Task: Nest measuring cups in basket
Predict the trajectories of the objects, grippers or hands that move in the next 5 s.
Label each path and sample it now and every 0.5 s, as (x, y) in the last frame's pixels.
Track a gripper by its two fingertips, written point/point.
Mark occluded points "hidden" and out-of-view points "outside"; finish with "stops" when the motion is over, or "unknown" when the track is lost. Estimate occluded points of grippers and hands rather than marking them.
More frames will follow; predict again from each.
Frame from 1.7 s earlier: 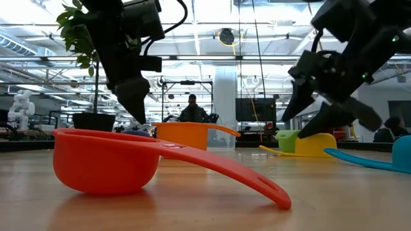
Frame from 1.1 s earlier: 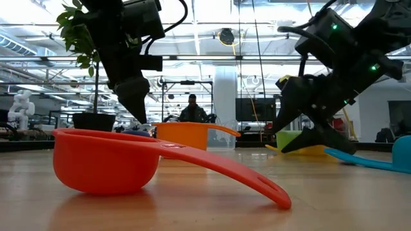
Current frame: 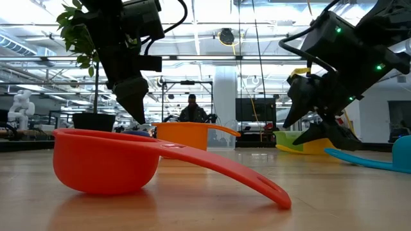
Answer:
green measuring cup: (290, 142) (300, 140) (321, 137) (336, 126) (331, 104) (326, 73) (321, 43) (315, 24) (309, 12) (303, 0) (298, 0)
yellow measuring cup: (314, 144) (314, 144) (310, 145) (304, 146) stops
robot's left gripper: (138, 113)/(143, 123) (138, 113)/(143, 123) (138, 113)/(143, 123) (138, 113)/(143, 123) (144, 112)/(151, 121) (169, 104)/(176, 107) (207, 64)/(217, 56) (221, 26)/(231, 9) outside outside outside
robot's right gripper: (295, 139)/(286, 124) (293, 135)/(288, 127) (291, 131)/(290, 129) (289, 124)/(289, 124) (284, 85)/(284, 85) (278, 46)/(278, 46) (275, 1)/(275, 1) outside outside outside outside

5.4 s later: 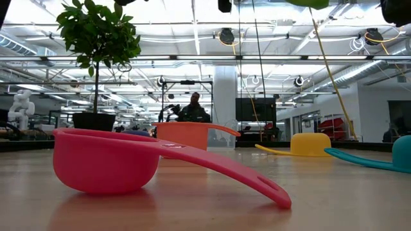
green measuring cup: (298, 0) (287, 6) (248, 17) (209, 27) (198, 33) (197, 48) (194, 55) (192, 57) (199, 56) (218, 38) (240, 10)
robot's left gripper: outside outside (203, 16)/(203, 16) (205, 15)/(206, 15) (205, 15)/(205, 15) (205, 37)/(205, 37) (201, 42)/(202, 42) (200, 42)/(201, 43) (197, 23)/(203, 25) outside outside
robot's right gripper: outside outside outside outside outside (217, 13)/(221, 3) (214, 25)/(215, 20) (214, 24)/(214, 24) (218, 23)/(218, 23) (238, 9)/(238, 9) outside

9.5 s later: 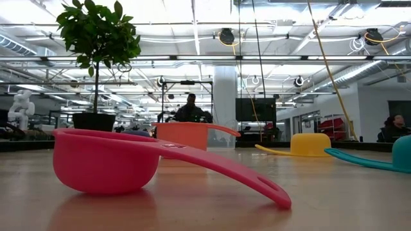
green measuring cup: hidden hidden hidden hidden hidden (191, 66) (182, 96) (183, 103) (183, 111) (183, 123) (182, 134)
robot's left gripper: outside outside outside outside outside (142, 10)/(147, 12) (149, 14)/(154, 15) outside (189, 9)/(190, 3) stops
robot's right gripper: outside outside outside outside (247, 19)/(247, 19) (229, 53)/(229, 53) (219, 78)/(219, 78) (219, 85)/(219, 85) (223, 102)/(222, 98) (226, 113)/(223, 106) (228, 120)/(226, 112)

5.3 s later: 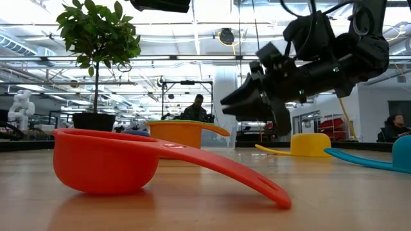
robot's left gripper: (189, 10)/(190, 5) (186, 30)/(186, 20) (176, 99)/(170, 94) (161, 124)/(159, 124) (154, 127)/(152, 130) (140, 130)/(139, 134) (131, 126)/(131, 130) (148, 103)/(150, 103) (160, 93)/(163, 95) (152, 102)/(157, 105) (135, 122)/(141, 125)
robot's right gripper: (225, 111)/(224, 104) (222, 104)/(223, 99) (223, 108)/(224, 104) (224, 111)/(225, 106) (224, 111)/(225, 106) (230, 102)/(230, 95) (246, 68)/(244, 64) (253, 22)/(252, 27) (256, 29)/(255, 33) (263, 47)/(261, 51) (269, 48)/(266, 53)

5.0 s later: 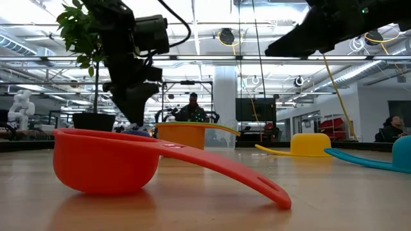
dark blue measuring cup: (134, 142) (134, 142) (131, 142) hidden hidden hidden hidden hidden hidden (157, 142) (158, 142)
robot's left gripper: (135, 122)/(141, 125) (144, 116)/(156, 122) (137, 126)/(147, 132) (133, 134)/(141, 140) (129, 123)/(138, 129) (95, 122)/(103, 132) (112, 129)/(122, 135) (94, 115)/(105, 121) (98, 141)/(109, 146) (147, 132)/(159, 128) (131, 141)/(143, 141)
robot's right gripper: (269, 48)/(266, 53) (270, 47)/(267, 51) (270, 48)/(266, 51) (262, 43)/(260, 45) (258, 38)/(257, 39) (256, 35)/(256, 36) (258, 39)/(257, 41) (259, 44)/(258, 46) stops

